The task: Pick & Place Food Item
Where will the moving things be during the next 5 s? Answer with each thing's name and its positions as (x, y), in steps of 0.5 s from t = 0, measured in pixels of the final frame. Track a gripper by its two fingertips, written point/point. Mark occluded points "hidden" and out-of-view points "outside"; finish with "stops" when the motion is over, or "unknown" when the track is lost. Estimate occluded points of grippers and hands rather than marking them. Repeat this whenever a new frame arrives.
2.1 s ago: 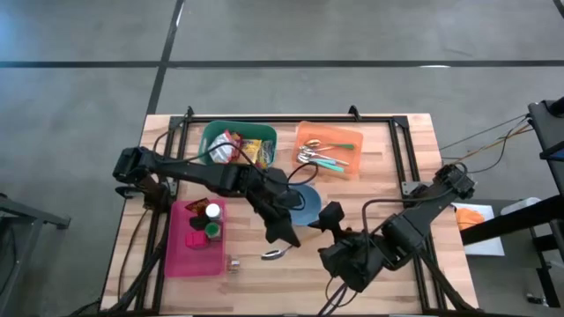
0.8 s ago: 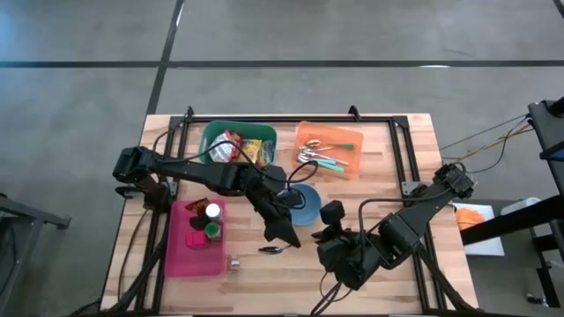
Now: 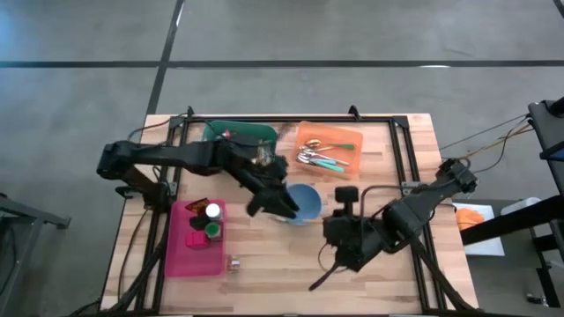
spoon with orange handle: (300, 220) (339, 188) (317, 144) (319, 147) (321, 150) stops
robot's left gripper: (299, 213)/(296, 220) (269, 186)/(268, 195) (265, 197)/(267, 204) (264, 197)/(266, 206) (264, 196)/(266, 206) (264, 195)/(266, 204) (262, 198)/(264, 207) (256, 223)/(255, 236) (248, 239)/(247, 251) (232, 255)/(246, 263) (229, 259)/(246, 264)
robot's right gripper: (324, 222)/(324, 221) (340, 174)/(340, 173) (329, 155)/(330, 154) (330, 157)/(331, 156) (330, 165)/(331, 164) (330, 167)/(332, 162) (333, 171)/(339, 162) (333, 164)/(340, 152) (332, 174)/(337, 162) (330, 181)/(334, 169) (328, 184)/(333, 171)

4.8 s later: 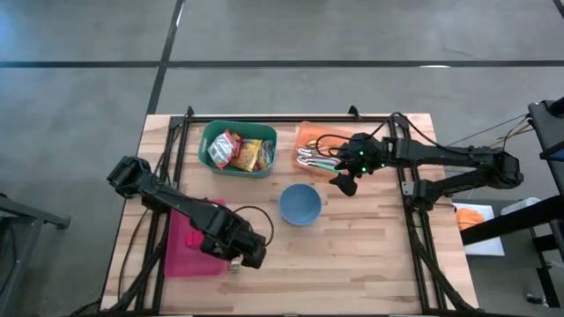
small glass shaker: (233, 263) (233, 263) (234, 263) (242, 266) (245, 266) (245, 266) (247, 268) hidden hidden (289, 233) (292, 198)
robot's left gripper: (229, 260)/(246, 265) (229, 263)/(246, 268) (230, 267)/(246, 272) (235, 268)/(251, 273) (238, 265)/(254, 269) (241, 266)/(252, 269) (245, 268)/(254, 272) (253, 262)/(261, 268) (264, 251)/(271, 257) (290, 232)/(293, 236) (294, 199)/(296, 206)
robot's right gripper: (329, 182)/(334, 170) (326, 183)/(331, 170) (326, 183)/(330, 170) (325, 183)/(330, 170) (325, 182)/(330, 170) (325, 182)/(330, 170) (325, 182)/(330, 170) (323, 189)/(323, 174) (323, 199)/(319, 181) (322, 220)/(311, 200) (301, 203)/(298, 184)

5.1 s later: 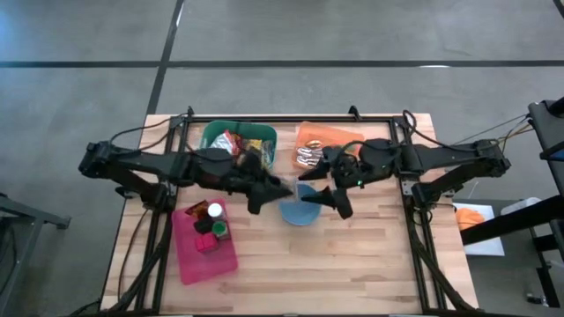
small glass shaker: (292, 190) (290, 172) (290, 173) (291, 173) (293, 174) (296, 180) (300, 187) (312, 192) hidden hidden hidden
robot's left gripper: (291, 187)/(293, 194) (291, 169)/(293, 176) (292, 169)/(293, 176) (292, 172)/(294, 178) (295, 175)/(296, 182) (295, 175)/(297, 182) (290, 183)/(295, 188) (279, 187)/(289, 188) (285, 190)/(296, 191) (285, 192)/(296, 194) (288, 193)/(294, 194)
robot's right gripper: (301, 198)/(299, 180) (291, 187)/(291, 171) (286, 187)/(287, 172) (284, 185)/(284, 173) (284, 186)/(285, 174) (285, 188)/(286, 177) (292, 199)/(292, 188) (303, 201)/(303, 190) (294, 205)/(295, 193) (290, 199)/(291, 188) (290, 200)/(291, 188)

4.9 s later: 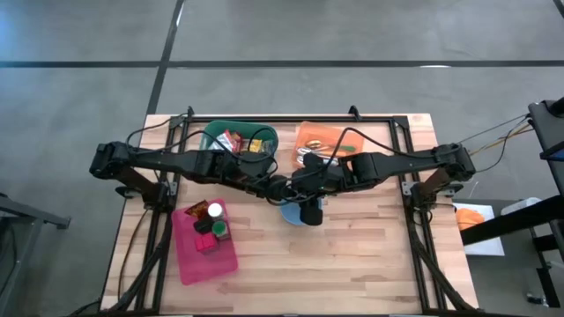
small glass shaker: hidden hidden (249, 212) (225, 247) hidden hidden hidden hidden hidden hidden hidden
robot's left gripper: (288, 193)/(294, 194) (286, 195)/(291, 197) (243, 204)/(248, 211) (215, 247)/(216, 258) (207, 263)/(207, 275) (204, 259)/(203, 270) (207, 259)/(206, 270) (207, 255)/(205, 273) (205, 254)/(204, 278) (200, 260)/(198, 284) (202, 268)/(198, 294)
robot's right gripper: (290, 199)/(291, 188) (291, 206)/(293, 186) (298, 207)/(300, 186) stops

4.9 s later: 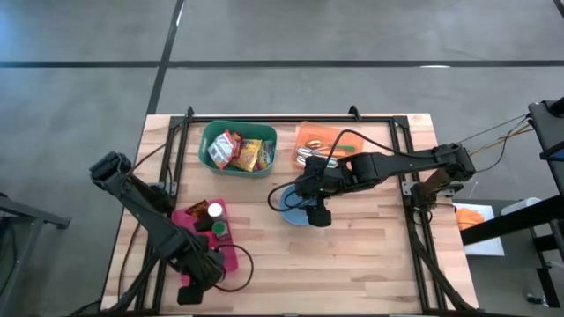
robot's left gripper: (201, 267)/(198, 293) (200, 270)/(196, 293) (225, 261)/(225, 262) (258, 207)/(258, 208) (249, 153)/(249, 153) (237, 161)/(237, 162) (225, 170)/(225, 170) (222, 176)/(222, 177) (224, 180)/(224, 180) (224, 178)/(224, 179) (229, 183)/(229, 184)
robot's right gripper: (300, 208)/(299, 186) (300, 207)/(299, 186) (300, 208)/(299, 186) (300, 200)/(301, 179) (331, 150)/(336, 128) (355, 133)/(362, 111) (362, 134)/(368, 113) (365, 142)/(370, 124) (352, 158)/(357, 142) (352, 166)/(355, 151) (355, 179)/(354, 161)

